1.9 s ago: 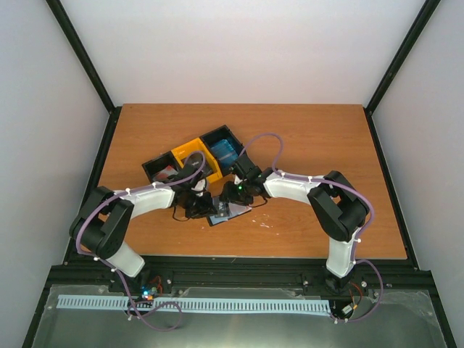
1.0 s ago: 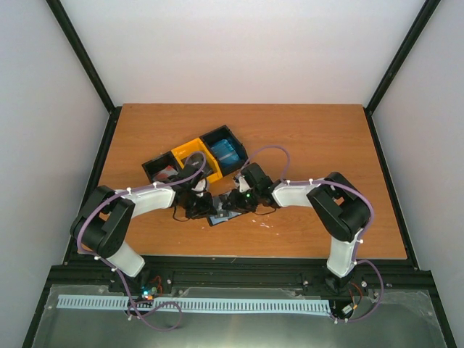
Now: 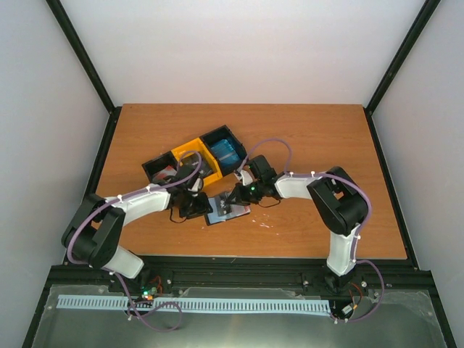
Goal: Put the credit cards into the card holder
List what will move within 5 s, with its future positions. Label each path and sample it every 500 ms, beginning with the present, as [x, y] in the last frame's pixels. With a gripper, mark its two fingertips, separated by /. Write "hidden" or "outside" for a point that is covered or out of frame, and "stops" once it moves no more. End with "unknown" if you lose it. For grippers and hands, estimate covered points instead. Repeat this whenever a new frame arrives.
black card holder: [227, 208] [227, 208] [227, 208] [227, 208] [227, 208] [227, 208] [228, 207] [230, 206] [233, 203] [235, 202] [238, 201]
robot's left gripper: [203, 213]/[212, 211] [205, 214]/[208, 213] [205, 214]/[208, 213] [202, 210]/[210, 208] [197, 221]/[210, 213] [204, 217]/[215, 207] [209, 216]/[219, 207] [214, 212]/[220, 209] [216, 207]/[219, 205] [216, 204]/[220, 202] [222, 201]/[227, 199]
robot's right gripper: [227, 202]/[227, 203] [225, 205]/[225, 205] [220, 208]/[221, 208] [224, 203]/[232, 205] [221, 208]/[229, 207] [222, 210]/[227, 210] [222, 210]/[227, 209] [223, 207]/[228, 207] [233, 195]/[242, 195] [242, 198]/[258, 197] [243, 206]/[255, 205]

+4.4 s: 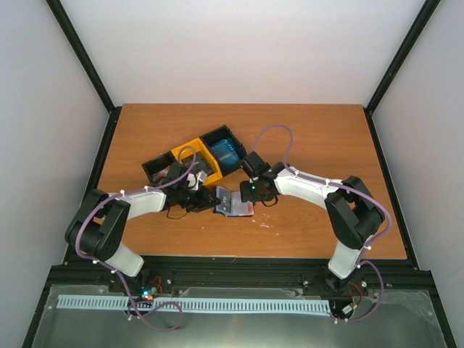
robot's left gripper: [216, 204]/[220, 202] [221, 202]/[225, 200] [231, 207]/[238, 204] [237, 204]/[246, 201] [237, 194]/[246, 192] [226, 208]/[239, 205] [228, 206]/[241, 203] [229, 206]/[240, 204] [231, 206]/[240, 204] [232, 208]/[242, 205] [228, 213]/[237, 211]
robot's right gripper: [242, 196]/[258, 196] [242, 206]/[255, 205] [244, 205]/[254, 205] [244, 204]/[253, 204] [245, 203]/[254, 204] [249, 202]/[261, 203] [259, 197]/[266, 198] [252, 195]/[253, 196] [242, 198]/[242, 199] stops

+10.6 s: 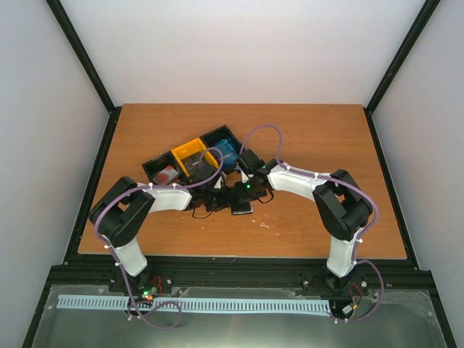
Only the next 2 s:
robot's left gripper: [231, 205]/[237, 203] [231, 205]/[237, 203] [223, 204]/[234, 201] [193, 182]/[213, 176] [143, 171]/[166, 164]
robot's right gripper: [240, 198]/[241, 198] [239, 199]/[240, 198] [237, 196]/[246, 194] [268, 181]/[288, 181] [312, 177]/[339, 183]

